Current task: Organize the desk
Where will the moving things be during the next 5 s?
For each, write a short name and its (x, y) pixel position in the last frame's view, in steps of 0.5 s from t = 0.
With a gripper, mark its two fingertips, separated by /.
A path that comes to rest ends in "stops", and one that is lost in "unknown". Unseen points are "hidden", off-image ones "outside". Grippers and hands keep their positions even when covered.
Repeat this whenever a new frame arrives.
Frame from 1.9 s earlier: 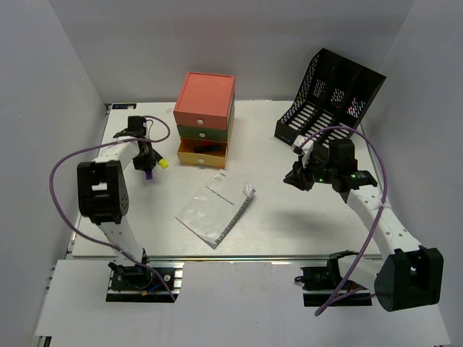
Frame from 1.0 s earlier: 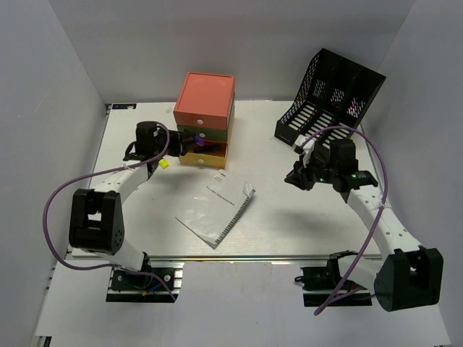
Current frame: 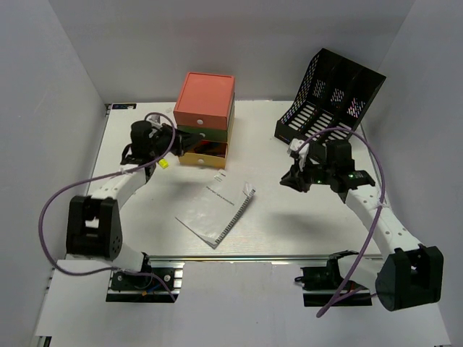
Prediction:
yellow-capped highlighter: (158, 158) hidden hidden (158, 158) (158, 158) (158, 158) (158, 158) (158, 158) (159, 158) (159, 158) (169, 158)
robot's left gripper: (202, 136)/(202, 136) (123, 157)/(143, 148) (92, 178)/(113, 161) (90, 179)/(112, 162) (109, 167)/(109, 167) (151, 159)/(160, 151) (153, 151)/(162, 142) (156, 159)/(165, 151) (157, 161)/(165, 154) (158, 162)/(163, 158) (167, 162)/(171, 157)
robot's right gripper: (279, 182)/(280, 179) (198, 153)/(199, 150) (157, 162)/(165, 151) (155, 156)/(164, 149) (162, 157)/(162, 157) (231, 177)/(232, 172) (256, 170)/(256, 170) (263, 168)/(263, 168) (265, 165)/(265, 165) (268, 164)/(268, 164) (273, 161)/(273, 161)

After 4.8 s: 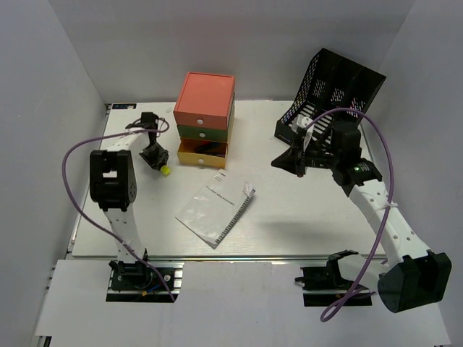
yellow-capped highlighter: (161, 165) (180, 150) (197, 139) (204, 146) (211, 150) hidden hidden hidden hidden hidden hidden
yellow drawer: (203, 153) (203, 153) (203, 153) (203, 153) (203, 153) (203, 152) (205, 145) (205, 141) stops
robot's left gripper: (159, 168)/(164, 164) (185, 153)/(187, 147) (199, 141)/(200, 135) (202, 140)/(203, 130) (183, 138)/(188, 136) (135, 156)/(154, 151) (129, 158)/(149, 152) (129, 158)/(150, 152) (154, 156)/(159, 156) (190, 176)/(203, 179) (192, 187)/(207, 190)
robot's right gripper: (271, 162)/(271, 162) (275, 161)/(275, 161) (278, 159)/(278, 159) (279, 163)/(279, 163) (251, 188)/(251, 188) (214, 165)/(214, 165) (211, 152)/(211, 152) (214, 146)/(214, 146) (210, 163)/(215, 152) (254, 192)/(266, 182) (252, 203)/(261, 204)

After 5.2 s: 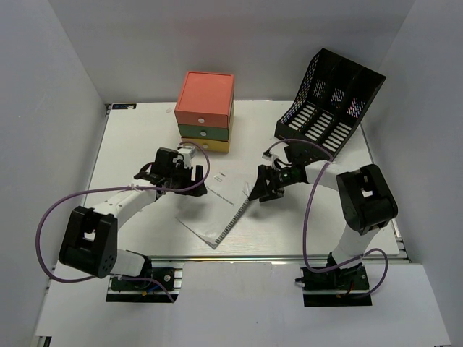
white paper booklet: (216, 208) (216, 208) (216, 208) (236, 183) (246, 181) (251, 179) (254, 178) (255, 178) (257, 182) (258, 183) (260, 186)
robot's left gripper: (190, 188)/(206, 191) (188, 187)/(205, 190) (187, 187)/(205, 190) (192, 174)/(210, 181) (209, 164)/(222, 175) (224, 166)/(230, 183) (237, 174)/(238, 191) (245, 167)/(247, 180) (248, 154)/(249, 173) (249, 168)/(249, 181) (253, 178)/(253, 178)
robot's right gripper: (249, 198)/(259, 200) (243, 191)/(254, 195) (239, 190)/(243, 192) (249, 173)/(249, 173) (265, 175)/(265, 175) (270, 170)/(270, 170) (272, 169)/(272, 168) (273, 169)/(273, 168) (278, 174)/(278, 173) stops

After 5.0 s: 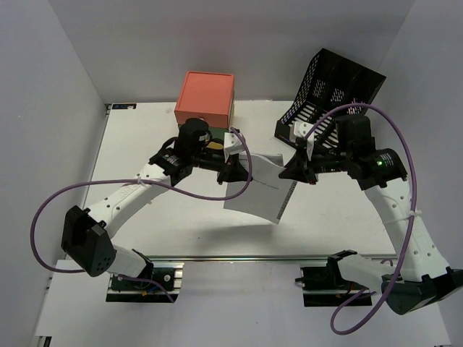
white paper booklet: (260, 186) (261, 176) (272, 139) (296, 106) (302, 88) (307, 80) (306, 83) (306, 88) (305, 95) (309, 91) (306, 95)
robot's left gripper: (253, 178)/(253, 178) (255, 170)/(255, 170) (264, 133)/(264, 133) (293, 101)/(293, 101) (292, 91)/(292, 91) (300, 81)/(300, 81) (297, 89)/(297, 89) (300, 92)/(300, 92) (297, 101)/(297, 101) (290, 96)/(306, 105) (277, 96)/(297, 108)
robot's right gripper: (278, 174)/(278, 173) (281, 172)/(291, 150) (329, 136)/(329, 136) (326, 153)/(326, 153) (324, 154)/(324, 154) (325, 160)/(325, 160) (326, 163)/(326, 163) (326, 163)/(326, 163) (326, 163)/(326, 163) (325, 163)/(325, 163) (320, 166)/(325, 164)

